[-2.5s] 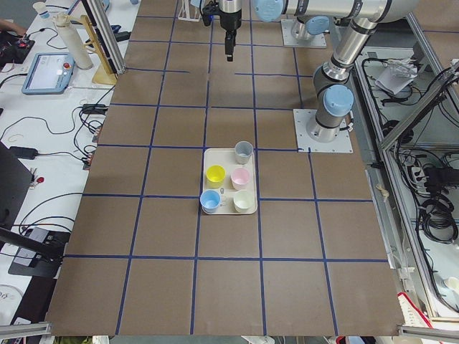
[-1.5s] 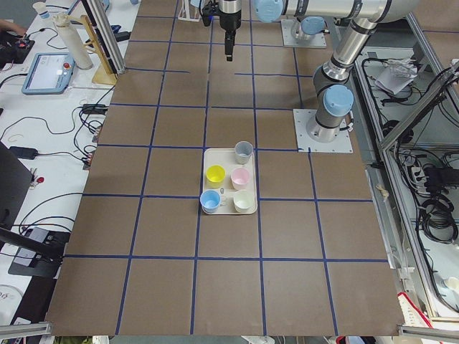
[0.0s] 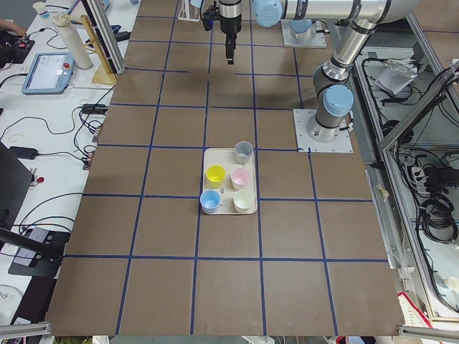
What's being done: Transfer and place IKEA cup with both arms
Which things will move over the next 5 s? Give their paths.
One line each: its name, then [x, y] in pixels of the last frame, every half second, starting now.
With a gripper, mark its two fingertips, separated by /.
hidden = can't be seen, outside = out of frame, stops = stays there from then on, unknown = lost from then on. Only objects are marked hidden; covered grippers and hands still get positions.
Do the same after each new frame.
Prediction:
robot's left gripper: [231, 65]/[233, 51] [231, 65]/[233, 51] [231, 65]/[233, 51] [231, 65]/[233, 51] [231, 65]/[233, 51] [231, 65]/[233, 51] [230, 66]/[232, 52] [226, 63]/[226, 46] [221, 44]/[221, 22] [216, 24]/outside [212, 15]/outside

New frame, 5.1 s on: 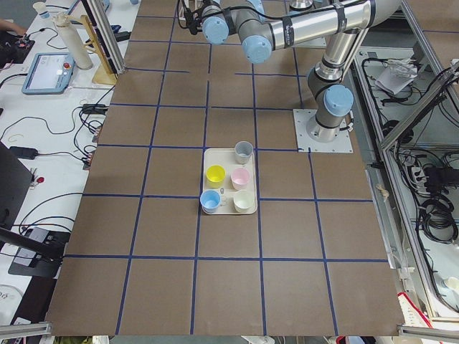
robot's left gripper: [212, 14]/outside [215, 13]/outside [217, 8]/outside [215, 4]/outside [211, 3]/outside outside outside outside outside outside outside

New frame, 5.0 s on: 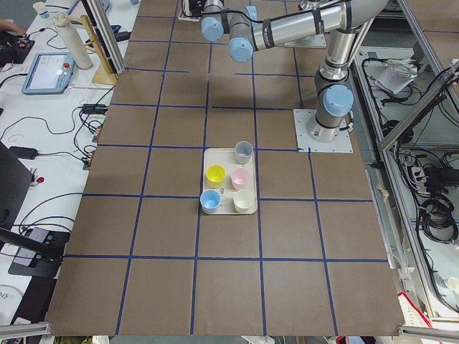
light blue cup: hidden hidden hidden hidden [202, 44] [202, 73] [206, 111] [211, 136] [213, 144] [213, 150] [214, 153]
robot's left gripper: outside outside outside [204, 15]/[203, 14] [199, 36]/[199, 35] [201, 71]/[201, 70] [208, 107]/[208, 106] [213, 135]/[213, 134] [214, 143]/[214, 142] [214, 147]/[214, 146] [214, 149]/[215, 147]
robot's right gripper: outside outside outside outside outside outside/[235, 2] outside outside outside stops

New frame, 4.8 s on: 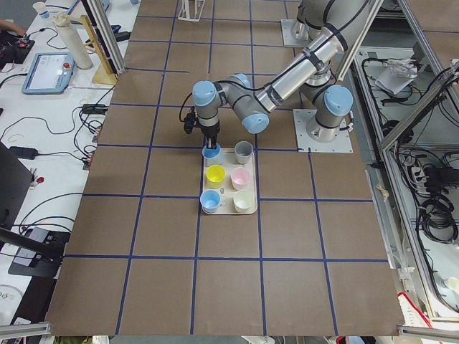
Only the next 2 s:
robot's left gripper: [214, 149]/[214, 148] [216, 149]/[217, 142] [216, 132]/[218, 115] [217, 87]/[219, 72] [225, 64]/[229, 50]

